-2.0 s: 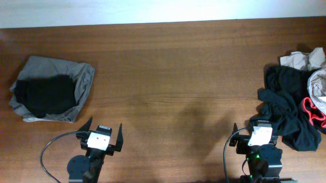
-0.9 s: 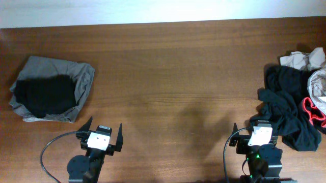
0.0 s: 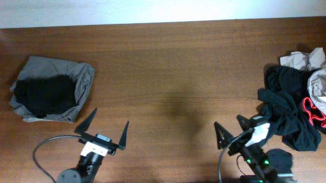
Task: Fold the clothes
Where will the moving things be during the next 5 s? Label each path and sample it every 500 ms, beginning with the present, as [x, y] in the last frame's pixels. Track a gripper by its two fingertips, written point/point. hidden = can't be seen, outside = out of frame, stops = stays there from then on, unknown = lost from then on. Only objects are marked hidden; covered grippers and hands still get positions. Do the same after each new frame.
dark green T-shirt with white logo: [287, 119] [284, 120] [284, 120] [284, 120] [284, 120] [284, 120] [284, 120] [283, 119] [267, 100] [216, 26] [240, 85]
robot's left gripper: [97, 108]/[126, 121] [90, 62]/[121, 75] [102, 50]/[128, 58] [105, 56]/[129, 62] stops
robot's right gripper: [216, 124]/[237, 117] [251, 97]/[281, 104] [257, 89]/[283, 101] [260, 93]/[278, 106] [263, 90]/[272, 97] [270, 84]/[270, 84] [259, 89]/[277, 100] [263, 96]/[269, 99] [265, 70]/[265, 70] [257, 32]/[257, 32] [231, 45]/[232, 44]

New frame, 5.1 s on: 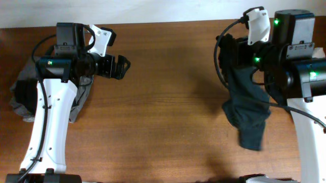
dark green T-shirt with white logo: [244, 97] [207, 63] [194, 68] [221, 76] [206, 77] [178, 76] [151, 75] [172, 84] [198, 94] stops
robot's left gripper: [105, 58]/[129, 64] [105, 58]/[129, 64] [105, 58]/[129, 64] [105, 58]/[129, 64] [105, 58]/[129, 64] [105, 58]/[129, 64] [98, 57]/[124, 63] [97, 56]/[123, 62] [99, 57]/[124, 63] [128, 73]/[130, 73] [138, 81]/[139, 82]
robot's right gripper: [230, 43]/[230, 43] [226, 30]/[226, 29] [199, 31]/[199, 31] [239, 36]/[239, 36] [211, 30]/[212, 30] [200, 38]/[201, 38] [143, 34]/[143, 33] [208, 45]/[227, 44] [216, 70]/[238, 69] [187, 112]/[200, 108] [185, 119]/[197, 116]

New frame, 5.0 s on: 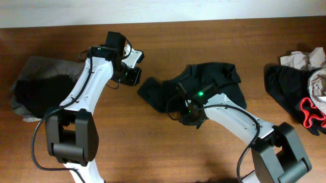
dark green T-shirt with white logo: [198, 94] [198, 94] [198, 94] [198, 94] [200, 95] [201, 96] [200, 97] [198, 98] [185, 103] [172, 108] [172, 108]
robot's left gripper: [138, 81]/[139, 82] [137, 82]/[139, 82] [137, 81]/[140, 81] [137, 81]/[140, 81] [137, 81]/[140, 81] [143, 83]/[143, 83] [148, 96]/[148, 96] [139, 76]/[139, 76] [132, 72]/[132, 72] [115, 68]/[116, 68] [121, 75]/[127, 76]
robot's right gripper: [185, 119]/[197, 116] [178, 122]/[192, 117] [178, 122]/[190, 118] [198, 122]/[200, 122] [214, 125]/[214, 125] [211, 132]/[211, 132] [209, 131]/[209, 131] [198, 139]/[198, 139] [161, 150]/[161, 149] [163, 138]/[174, 129] [206, 93]/[223, 94]

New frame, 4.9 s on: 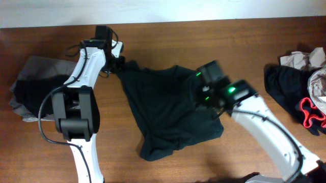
dark green T-shirt with white logo: [172, 108] [172, 108] [172, 108] [173, 105] [175, 104] [175, 104] [173, 104] [173, 104] [172, 102] [166, 97] [166, 93]
robot's left gripper: [117, 70]/[122, 71] [137, 87]/[142, 88] [137, 97]/[142, 98] [136, 97]/[142, 98] [136, 97]/[143, 98] [136, 93]/[143, 94] [150, 62]/[150, 62] [177, 72]/[177, 72] [173, 62]/[173, 62] [137, 55]/[137, 55] [128, 57]/[128, 57]
robot's right gripper: [197, 99]/[214, 98] [203, 92]/[218, 94] [214, 87]/[215, 87] [226, 34]/[226, 34] [231, 53]/[246, 52] [214, 89]/[219, 88] [208, 110]/[209, 110] [205, 113]/[205, 113] [201, 113]/[201, 113] [203, 111]/[203, 111] [223, 102]/[224, 102]

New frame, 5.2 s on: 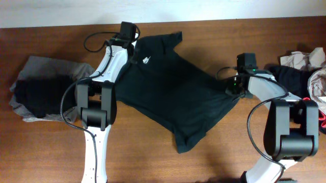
dark green T-shirt with white logo: [168, 91] [168, 90] [167, 90] [169, 93] [172, 95] [174, 98] [174, 98] [173, 96] [160, 80] stops
robot's left gripper: [128, 57]/[128, 57] [121, 60]/[128, 61] [112, 59]/[123, 61] [117, 77]/[126, 79] [118, 87]/[127, 89] [123, 68]/[132, 70] [155, 52]/[155, 52] [157, 54]/[157, 54] [120, 53]/[120, 53] [119, 59]/[127, 61] [118, 61]/[127, 63]
robot's right gripper: [233, 92]/[234, 92] [231, 78]/[233, 78] [199, 108]/[201, 108] [188, 136]/[190, 136] [206, 147]/[207, 147] [207, 128]/[214, 129] [207, 117]/[215, 118] [209, 118]/[215, 119] [210, 112]/[216, 114] [205, 79]/[205, 79] [200, 73]/[200, 73]

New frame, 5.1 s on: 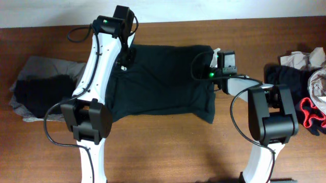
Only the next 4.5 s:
dark green T-shirt with white logo: [161, 79] [167, 78] [172, 78] [172, 77] [172, 77] [172, 77] [172, 77] [172, 77] [172, 77] [173, 79]
robot's left gripper: [118, 63]/[127, 65] [118, 66]/[127, 68] [119, 71]/[125, 73] [98, 65]/[109, 67] [83, 82]/[100, 83] [102, 108]/[119, 107] [113, 116]/[129, 115] stops
robot's right gripper: [201, 70]/[201, 70] [219, 69]/[220, 69] [222, 67]/[236, 69] [224, 101]/[238, 104] [228, 107]/[246, 109] [223, 112]/[241, 117] [217, 117]/[231, 120] [210, 121]/[225, 119] [222, 123]/[228, 122] [228, 124]/[229, 124]

